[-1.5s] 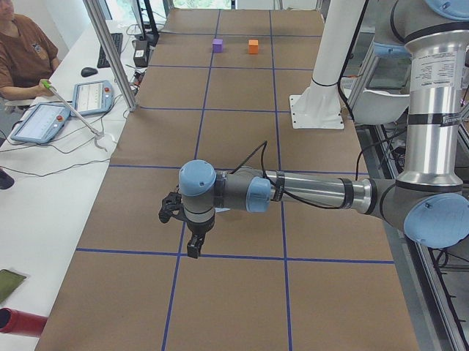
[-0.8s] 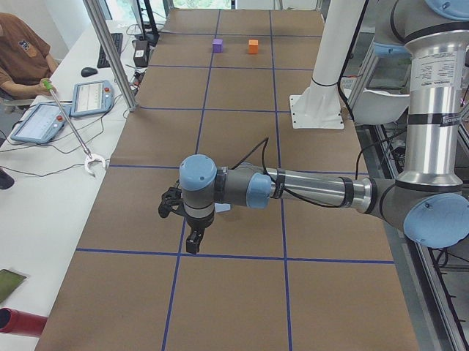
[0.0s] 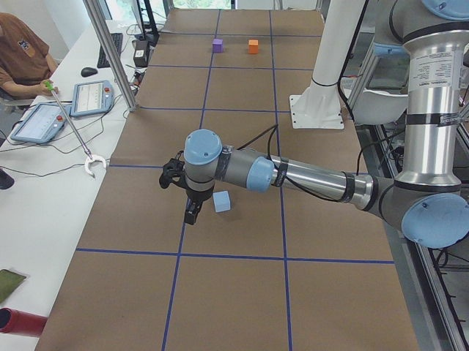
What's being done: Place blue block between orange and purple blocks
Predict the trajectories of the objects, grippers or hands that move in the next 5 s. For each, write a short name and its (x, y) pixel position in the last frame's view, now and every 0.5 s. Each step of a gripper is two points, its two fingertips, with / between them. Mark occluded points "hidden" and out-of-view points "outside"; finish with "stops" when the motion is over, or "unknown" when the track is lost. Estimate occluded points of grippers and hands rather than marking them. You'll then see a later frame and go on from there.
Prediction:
light blue block: (221, 201) (221, 201) (221, 201) (221, 201) (221, 201) (222, 202) (222, 202) (221, 191) (219, 169) (217, 139) (220, 127)
robot's left gripper: (192, 221)/(203, 198) (202, 206)/(205, 183) (213, 200)/(213, 180) (220, 199)/(219, 182) (219, 207)/(219, 189) (221, 208)/(221, 190) (225, 213)/(225, 196) (225, 206)/(225, 196) (223, 182)/(224, 171) (221, 135)/(221, 126) (231, 107)/(230, 100)

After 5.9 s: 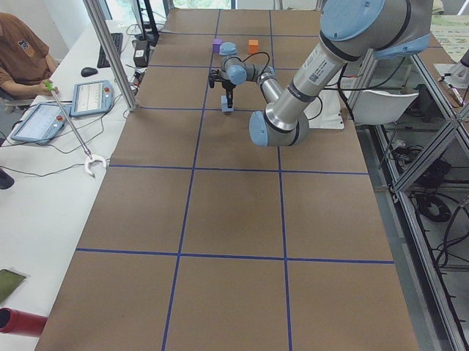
light blue block: (227, 104) (227, 105) (228, 106) (228, 106) (228, 106) (228, 106) hidden hidden hidden hidden (222, 59)
robot's left gripper: (230, 109)/(230, 102) (230, 109)/(230, 99) (226, 101)/(226, 89) (216, 111)/(217, 98) (207, 135)/(210, 121) (206, 151)/(208, 136) (203, 161)/(207, 146) (200, 166)/(205, 152) (199, 169)/(204, 155) (190, 188)/(196, 172) (181, 217)/(192, 198)
robot's right gripper: outside outside (215, 13)/(219, 10) (221, 42)/(224, 36) (222, 74)/(224, 66) (225, 98)/(225, 88) (228, 104)/(227, 93) (227, 110)/(226, 100) (226, 111)/(225, 103) (229, 97)/(228, 91) (219, 64)/(219, 59)

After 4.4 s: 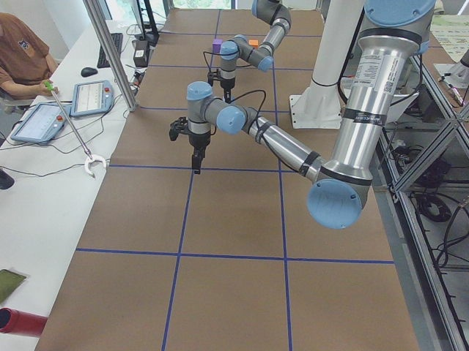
light blue block: hidden (222, 61) (222, 47) (227, 38) (233, 39) (233, 42) (234, 44) stops
robot's left gripper: (193, 181)/(198, 166) (183, 209)/(192, 191) (180, 228)/(194, 208) stops
robot's right gripper: (228, 104)/(228, 98) (222, 73)/(222, 68) (219, 48)/(219, 43) (227, 43)/(227, 38) (232, 44)/(232, 39) (231, 48)/(232, 43) (232, 51)/(232, 46) (233, 50)/(233, 45) (233, 50)/(234, 42) (233, 43)/(233, 36) (226, 20)/(225, 14)

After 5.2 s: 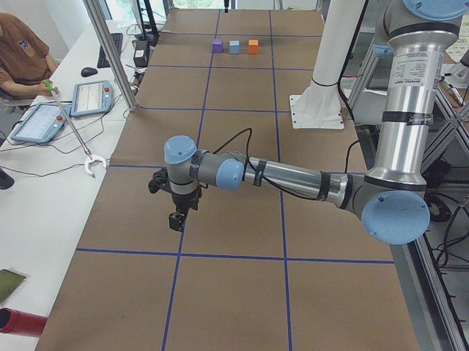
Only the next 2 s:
robot's left gripper: (181, 230)/(194, 211) (186, 246)/(201, 224) (201, 258)/(213, 233) (204, 262)/(215, 237) (204, 263)/(214, 238)

